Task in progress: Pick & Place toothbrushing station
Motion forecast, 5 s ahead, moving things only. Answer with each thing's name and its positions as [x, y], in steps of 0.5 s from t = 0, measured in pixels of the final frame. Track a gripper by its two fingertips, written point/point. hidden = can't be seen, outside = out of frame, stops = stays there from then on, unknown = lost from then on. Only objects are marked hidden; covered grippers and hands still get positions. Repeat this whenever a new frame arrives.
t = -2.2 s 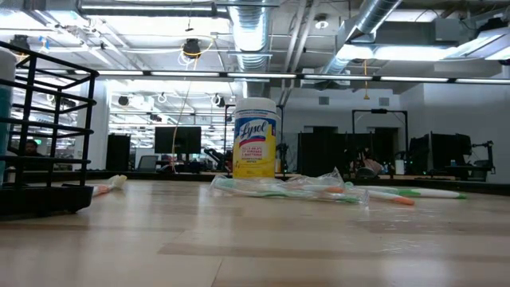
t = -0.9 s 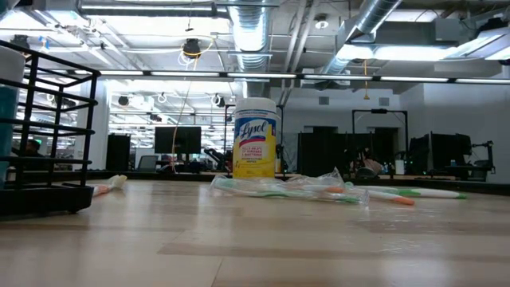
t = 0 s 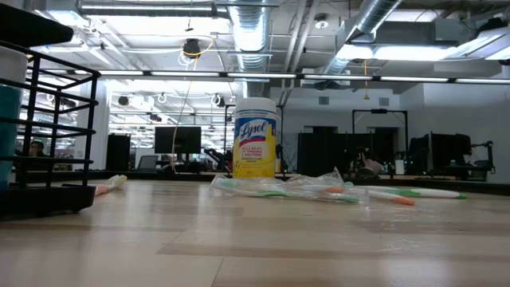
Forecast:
robot's left gripper: [70, 33]/outside outside outside outside [192, 20]/[192, 8] [189, 103]/[191, 96] [148, 150]/[155, 143] [136, 167]/[146, 160] [119, 173]/[132, 167] [110, 174]/[124, 167] [102, 188]/[115, 182]
robot's right gripper: outside outside outside outside outside outside/[271, 5] [270, 3]/[273, 9] [273, 2]/[275, 8] stops

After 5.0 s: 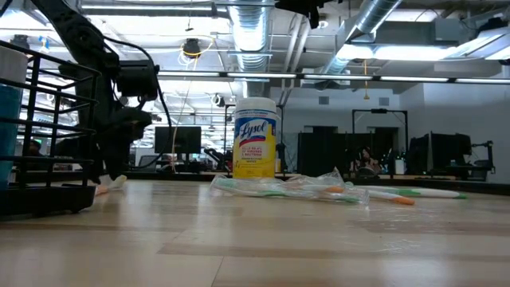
orange and white toothbrush: [93, 187] [90, 187] [94, 186] [112, 169] [138, 126] [163, 53] hidden hidden hidden hidden hidden
robot's left gripper: [102, 188]/[115, 182] [110, 187]/[121, 183] [115, 185]/[116, 185] [150, 157]/[151, 157] [158, 106]/[159, 105] outside outside outside outside outside outside
robot's right gripper: outside/[274, 4] outside/[274, 4] outside/[275, 4] outside outside outside outside outside outside outside outside

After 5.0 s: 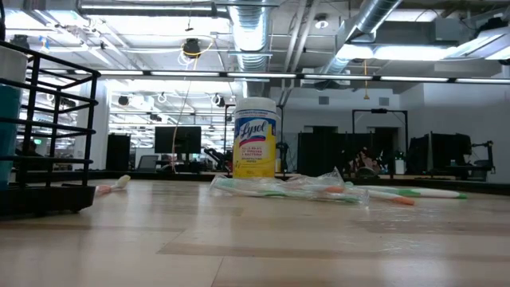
robot's left gripper: outside outside outside outside outside outside [149, 113]/[157, 103] [133, 171]/[146, 160] [138, 169]/[153, 157] [120, 175]/[140, 165] [108, 187]/[130, 178]

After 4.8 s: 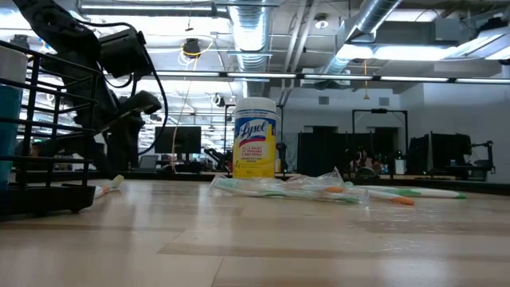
orange and white toothbrush: [100, 191] [100, 191] [100, 190] [150, 162] [189, 116] [184, 21] hidden hidden hidden hidden hidden
robot's left gripper: [116, 178]/[136, 167] [112, 191]/[134, 181] [116, 189]/[125, 185] [157, 172]/[158, 171] [187, 90]/[187, 90] outside outside outside outside outside outside

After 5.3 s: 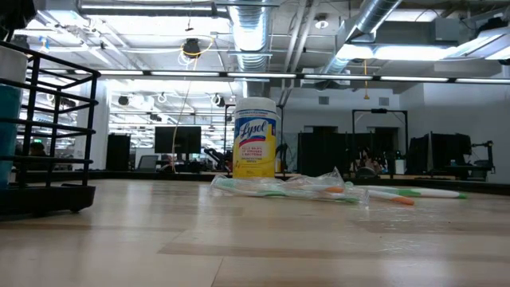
robot's left gripper: outside outside outside outside outside outside outside [244, 38]/[245, 30] [224, 82]/[225, 77] [189, 100]/[189, 95] [177, 101]/[177, 96]
robot's right gripper: outside outside outside outside outside [286, 88]/[290, 91] [290, 105]/[293, 109] [295, 70]/[297, 73] [300, 102]/[303, 106] [315, 122]/[321, 125] [301, 166]/[308, 169]

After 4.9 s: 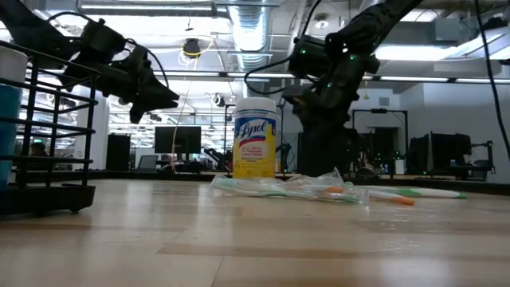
plastic-wrapped orange toothbrush: [361, 193] [361, 193] [361, 193] [361, 193] [361, 193] [360, 190] [328, 157] [263, 93] [202, 46] [146, 23] hidden
robot's left gripper: [177, 103]/[178, 97] [177, 100]/[177, 94] [177, 100]/[177, 94] [177, 100]/[178, 94] [177, 100]/[177, 94] [177, 101]/[177, 95] [177, 101]/[177, 95] [179, 93]/[180, 87] [179, 92]/[180, 86] stops
robot's right gripper: [304, 161]/[310, 165] [296, 169]/[302, 173] [303, 161]/[313, 166] [307, 167]/[317, 172] [303, 176]/[313, 181] [302, 185]/[308, 188] [281, 152]/[281, 152] [236, 57]/[236, 57] [195, 2]/[195, 2] outside outside

